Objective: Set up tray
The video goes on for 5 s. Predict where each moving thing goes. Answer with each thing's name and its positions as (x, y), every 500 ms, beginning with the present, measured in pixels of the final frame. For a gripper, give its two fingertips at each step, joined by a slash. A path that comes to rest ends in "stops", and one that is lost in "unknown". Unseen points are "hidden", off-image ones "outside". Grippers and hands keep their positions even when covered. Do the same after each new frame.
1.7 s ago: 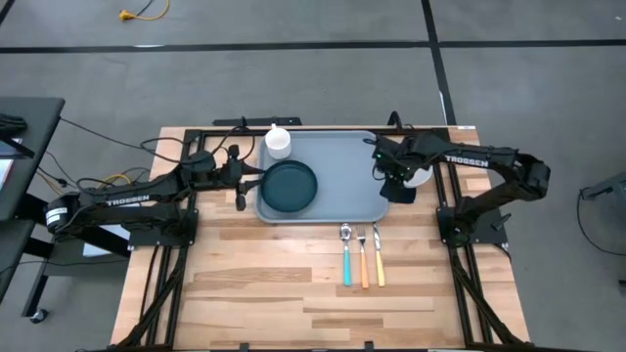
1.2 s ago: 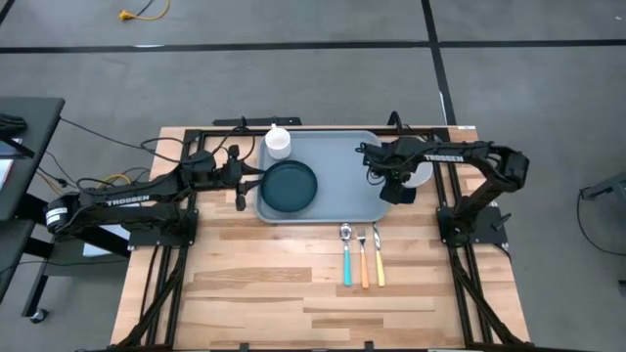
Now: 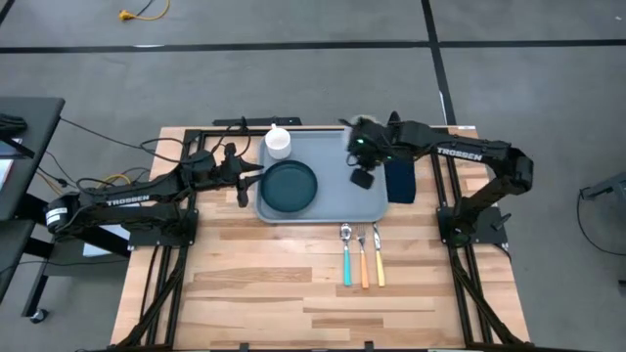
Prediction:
white bowl: (364, 135) (323, 156) (289, 173) (288, 177) (287, 180) stops
robot's left gripper: (265, 168)/(266, 174) (259, 164)/(261, 170) (250, 159)/(253, 165) (250, 160)/(253, 166) (250, 161)/(253, 167) (250, 161)/(253, 167) (250, 161)/(253, 167) (250, 161)/(253, 167) (251, 163)/(253, 169) stops
robot's right gripper: (359, 160)/(359, 160) (306, 179)/(306, 179) (299, 197)/(299, 197) (297, 200)/(297, 200) (299, 201)/(299, 201) (297, 202)/(296, 200) (296, 203)/(295, 199) (310, 202)/(307, 193) (337, 184)/(336, 174) (379, 183)/(381, 176) (394, 199)/(396, 190)

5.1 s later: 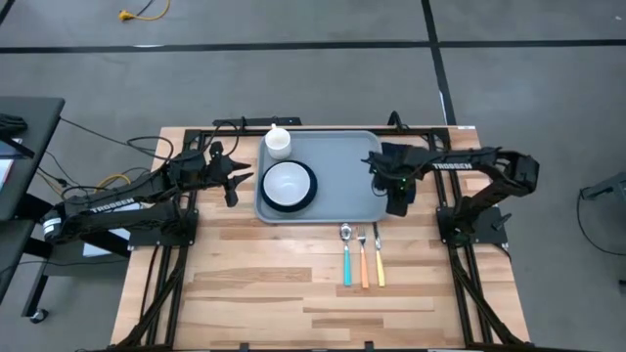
navy folded napkin: (399, 173) (399, 173) (401, 164) (404, 154) (392, 152) (367, 150) (355, 141) (349, 128) (345, 139) (343, 157) (343, 156)
small black camera: hidden hidden hidden hidden hidden hidden hidden (372, 330) (364, 340) hidden hidden
robot's right gripper: (394, 200)/(396, 192) (396, 201)/(397, 193) (401, 187)/(401, 187) (415, 171)/(415, 171) (414, 142)/(414, 142) (386, 141)/(386, 141) (370, 101)/(370, 101) (360, 119)/(360, 119) (348, 141)/(348, 141) (348, 160)/(348, 160) (349, 161)/(349, 161)

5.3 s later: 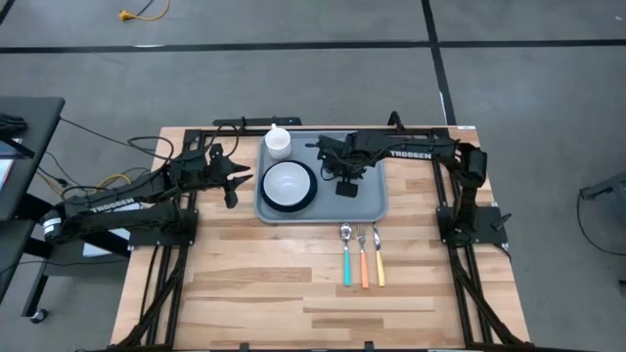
navy folded napkin: (343, 162) (343, 175) stops
robot's left gripper: (251, 169)/(253, 175) (252, 172)/(254, 178) (252, 172)/(254, 178) (253, 172)/(254, 179) (255, 177)/(256, 184) (258, 196)/(256, 203) (255, 221)/(252, 228) (254, 228)/(250, 235) stops
robot's right gripper: (346, 170)/(346, 169) (347, 183)/(348, 175) (354, 187)/(355, 176) (374, 196)/(376, 187) (372, 219)/(377, 212) (359, 232)/(367, 227) (336, 255)/(342, 250) (330, 266)/(335, 263) (351, 249)/(359, 246) (357, 248)/(364, 246) (358, 252)/(367, 249)

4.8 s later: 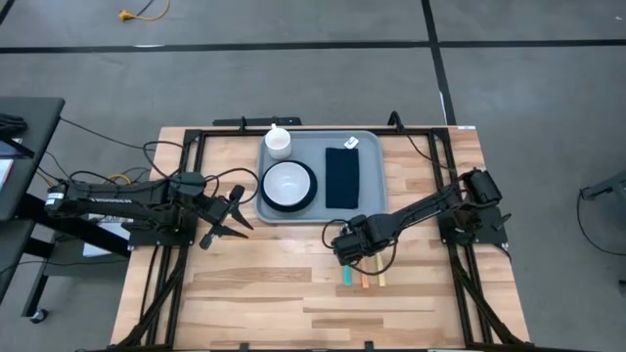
orange-handled fork: (363, 257) (363, 257) (363, 257) (363, 257) (363, 257) (363, 257) (364, 256) (366, 255) (357, 239) (350, 219) (344, 198)
robot's right gripper: (358, 251)/(366, 248) (357, 254)/(365, 250) (357, 251)/(364, 248) (357, 249)/(365, 246) (357, 248)/(365, 244) (357, 247)/(364, 244) (360, 246)/(361, 245) (360, 247)/(361, 247) (356, 239)/(356, 239) (341, 188)/(342, 188) (338, 179)/(338, 179)

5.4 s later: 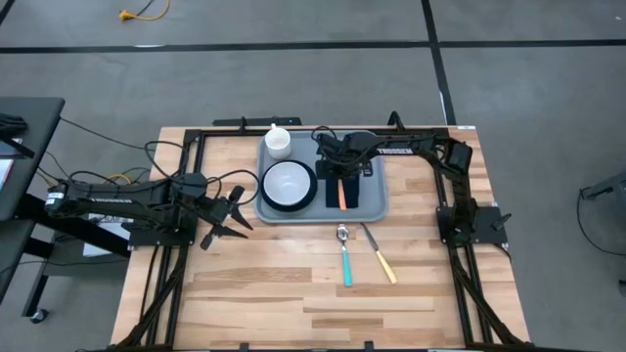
robot's left gripper: (252, 231)/(248, 237) (252, 231)/(248, 238) (252, 231)/(248, 238) (252, 231)/(248, 238) (252, 231)/(248, 238) (259, 244)/(255, 250) (267, 245)/(263, 251) (266, 245)/(263, 251) (266, 245)/(263, 251) (266, 245)/(263, 251) (262, 247)/(259, 253)
robot's right gripper: (338, 177)/(339, 177) (341, 173)/(341, 173) (341, 172)/(342, 172) (340, 172)/(343, 172) (344, 176)/(348, 175) (358, 216)/(361, 213) (338, 246)/(341, 244) (341, 244)/(344, 243) (343, 247)/(347, 245) (335, 249)/(339, 246) (335, 250)/(339, 247)

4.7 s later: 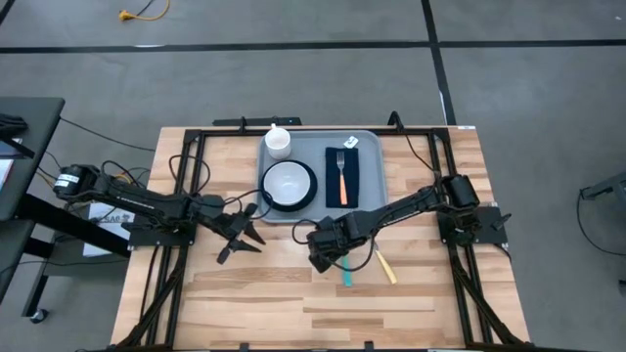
teal-handled spoon: (345, 255) (345, 255) (345, 255) (345, 255) (345, 255) (347, 254) (349, 253) (348, 254) (344, 256) (341, 242) (339, 224)
robot's right gripper: (330, 251)/(333, 249) (336, 251)/(344, 245) (333, 249)/(345, 243) (336, 246)/(347, 241) (338, 247)/(348, 243) (342, 245)/(348, 243) (344, 245)/(345, 244) (344, 246)/(344, 245) (341, 245)/(341, 245) (342, 246)/(342, 246) (340, 223)/(340, 223)

